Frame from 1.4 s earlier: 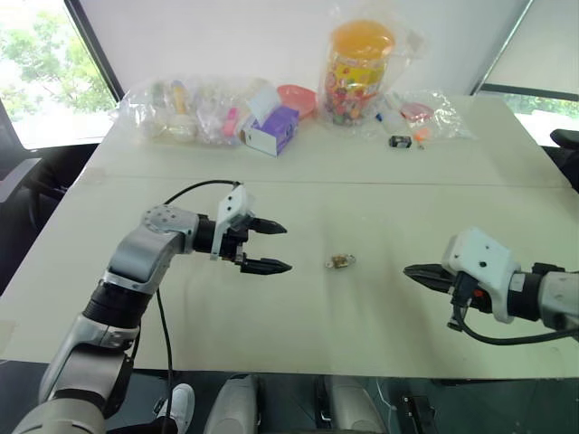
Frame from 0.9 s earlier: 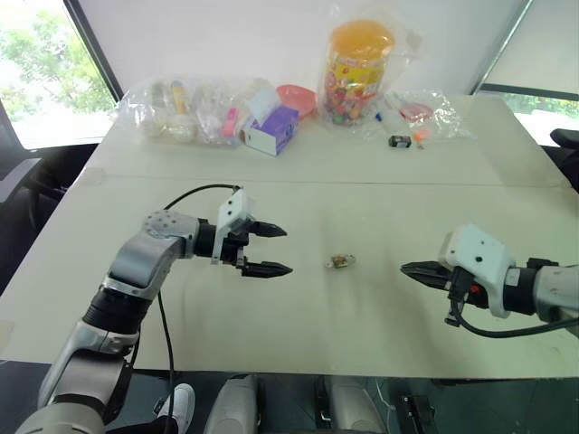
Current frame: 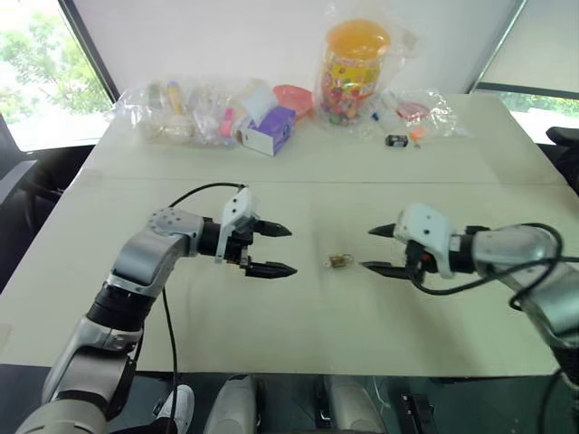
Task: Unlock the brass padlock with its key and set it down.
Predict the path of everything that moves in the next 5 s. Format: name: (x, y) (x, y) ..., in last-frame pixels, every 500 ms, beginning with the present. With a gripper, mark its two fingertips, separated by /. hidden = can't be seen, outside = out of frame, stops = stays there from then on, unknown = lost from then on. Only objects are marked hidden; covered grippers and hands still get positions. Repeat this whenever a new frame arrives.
brass padlock: (342, 261) (340, 261) (337, 260) (340, 243) (330, 227) (327, 220) (329, 221) (330, 222) (330, 224) (329, 229) (328, 234)
small metal key: (329, 264) (327, 262) (323, 260) (326, 242) (314, 226) (310, 219) (312, 221) (313, 222) (314, 222) hidden hidden
left gripper: (292, 233)/(298, 271) (291, 234)/(298, 271) (289, 234)/(297, 271) (293, 220)/(305, 251) (303, 215)/(311, 229) (309, 214)/(313, 221) (312, 217)/(315, 222) (315, 219)/(317, 223) (316, 220)/(319, 225) (316, 222)/(323, 230) (315, 223)/(326, 236)
right gripper: (367, 232)/(359, 263) (350, 237)/(343, 269) (336, 248)/(334, 267) (331, 237)/(329, 248) (323, 218)/(322, 234) (320, 210)/(320, 228) (321, 211)/(320, 229) (322, 212)/(321, 229) (321, 215)/(321, 232) (319, 220)/(320, 237) (317, 225)/(320, 243)

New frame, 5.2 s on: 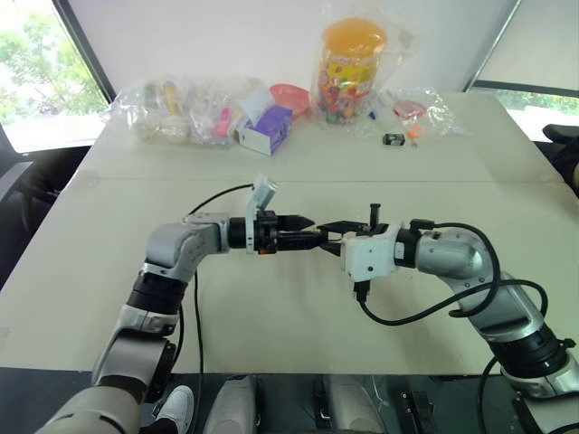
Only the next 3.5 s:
brass padlock: (327, 236) (327, 236) (320, 233) (321, 238) (322, 234) (325, 239) (337, 241) (349, 242)
left gripper: (315, 223)/(327, 238) (317, 230)/(327, 237) (309, 229)/(319, 235) (309, 231)/(319, 239) (312, 228)/(321, 237) (315, 230)/(324, 238) (328, 233)/(340, 240) (340, 234)/(356, 242)
right gripper: (317, 227)/(319, 245) (318, 227)/(319, 244) (333, 203)/(327, 252) (337, 212)/(335, 217) (328, 227)/(327, 231) (345, 242)/(344, 246) (370, 252)/(368, 256) (375, 249)/(373, 251)

